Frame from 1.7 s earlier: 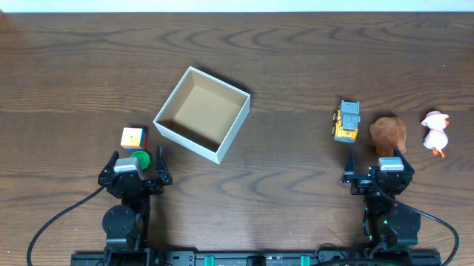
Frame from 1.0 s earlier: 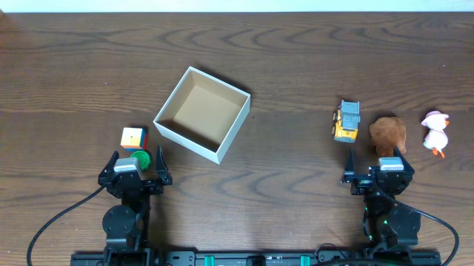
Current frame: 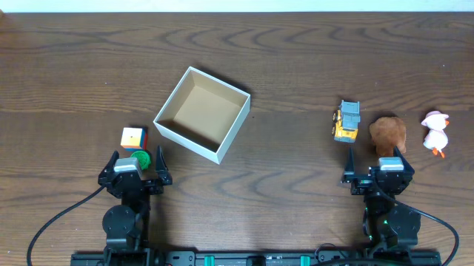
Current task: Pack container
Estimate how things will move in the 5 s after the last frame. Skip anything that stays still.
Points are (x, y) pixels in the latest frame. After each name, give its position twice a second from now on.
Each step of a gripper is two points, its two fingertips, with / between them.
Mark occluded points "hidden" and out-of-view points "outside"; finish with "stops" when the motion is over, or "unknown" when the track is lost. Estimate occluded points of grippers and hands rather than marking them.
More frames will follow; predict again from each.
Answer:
white cardboard box: (202, 115) (202, 115) (202, 115) (202, 115) (202, 115) (202, 115) (203, 115) (211, 117) (230, 120) (245, 127) (251, 129)
robot's left gripper: (118, 152)/(157, 148) (118, 152)/(157, 148) (118, 158)/(156, 150) (112, 154)/(153, 145) (122, 149)/(163, 142) (127, 148)/(159, 143) stops
robot's right gripper: (350, 148)/(393, 148) (349, 148)/(392, 148) (340, 148)/(380, 143) (333, 128)/(372, 121) (322, 93)/(332, 89) (242, 88)/(242, 88) (229, 103)/(229, 103) (240, 115)/(240, 115) (254, 124)/(254, 124) (269, 142)/(269, 142) (279, 146)/(279, 146)

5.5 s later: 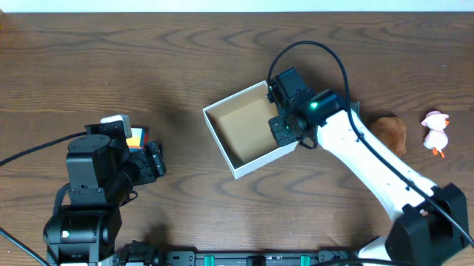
white cardboard box: (251, 129) (259, 135) (264, 138) (267, 140) (267, 140) (265, 140) (262, 140) (261, 140) (259, 140) stops
robot's right gripper: (286, 130)/(286, 130) (298, 152)/(298, 152) (295, 163)/(295, 163) (285, 127)/(285, 127) (324, 127)/(324, 127) (311, 149)/(311, 149) (301, 152)/(301, 152) (299, 150)/(299, 150) (296, 154)/(296, 154) (293, 153)/(293, 153) (308, 132)/(328, 130)

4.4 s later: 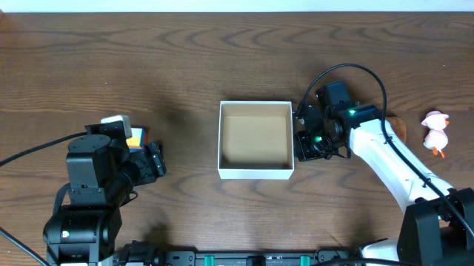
yellow and grey toy truck: hidden hidden (346, 121) (346, 121) (346, 121) (346, 121) (345, 121) (343, 121) (343, 122) (339, 118) (315, 109)
robot's right gripper: (294, 153)/(294, 153) (305, 144)/(310, 144) (340, 88)/(380, 96) (335, 98)/(371, 107) (331, 108)/(366, 116) (333, 113)/(361, 120) (335, 114)/(358, 120) (338, 115)/(355, 119) (339, 115)/(354, 119) (336, 113)/(352, 116) (302, 103)/(320, 103)

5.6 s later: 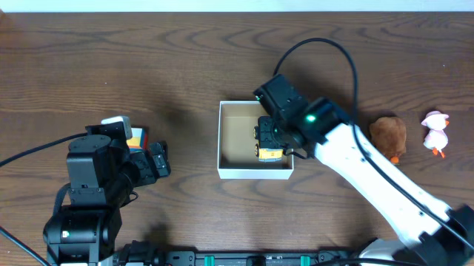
brown plush animal: (388, 138) (388, 138) (388, 138) (388, 138) (388, 138) (388, 138) (388, 138) (387, 140) (371, 123) (320, 125) (270, 128)
robot's right gripper: (262, 135)/(280, 135) (261, 143)/(277, 142) (260, 142)/(281, 142) (257, 140)/(281, 140) (261, 123)/(289, 122) (375, 81)/(417, 96) (377, 124)/(414, 135) (385, 138)/(391, 139) (370, 118)/(373, 118) (280, 102)/(283, 102) (239, 126)/(242, 125)

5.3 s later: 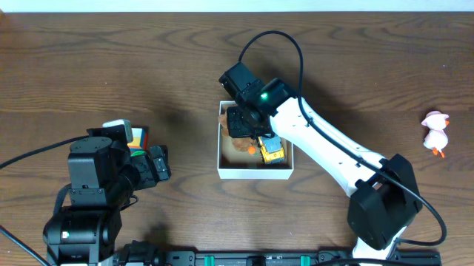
brown plush animal: (239, 130) (245, 132) (250, 130) (253, 131) (255, 134) (252, 136) stops
pink and white toy duck: (435, 133) (435, 133) (435, 133) (435, 133) (435, 133) (435, 133) (435, 133) (435, 133) (435, 133) (426, 116) (415, 94)
robot's right gripper: (240, 129)/(243, 129) (245, 131)/(248, 131) (251, 125)/(255, 125) (246, 128)/(267, 128) (245, 128)/(268, 129) (243, 127)/(268, 127) (306, 69)/(346, 81) (435, 90)/outside (425, 124)/(460, 142) (428, 141)/(428, 142) (423, 124)/(423, 124)

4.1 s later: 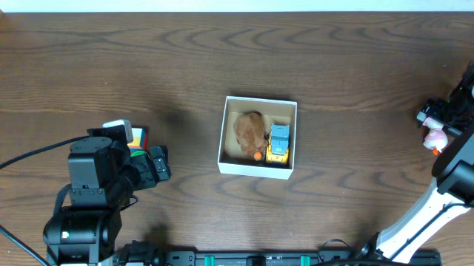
pink and white toy duck: (435, 133) (424, 111) (413, 89) (315, 82) (243, 133) (244, 151) (243, 152) stops
robot's left gripper: (125, 156)/(165, 149) (125, 156)/(165, 149) (125, 156)/(165, 149) (125, 156)/(165, 149) (125, 156)/(165, 149) (125, 156)/(165, 149) (125, 156)/(165, 149) (125, 156)/(165, 149) (125, 160)/(165, 153) (117, 148)/(158, 141) (98, 129)/(135, 121)
robot's right gripper: (421, 128)/(453, 144) (427, 142)/(427, 142) (418, 108)/(419, 108) (310, 95)/(310, 95) (254, 142)/(255, 141) (248, 160)/(264, 150) (248, 158)/(264, 149) (248, 138)/(250, 137) (253, 128)/(259, 126) (353, 86)/(392, 97) (368, 94)/(406, 108)

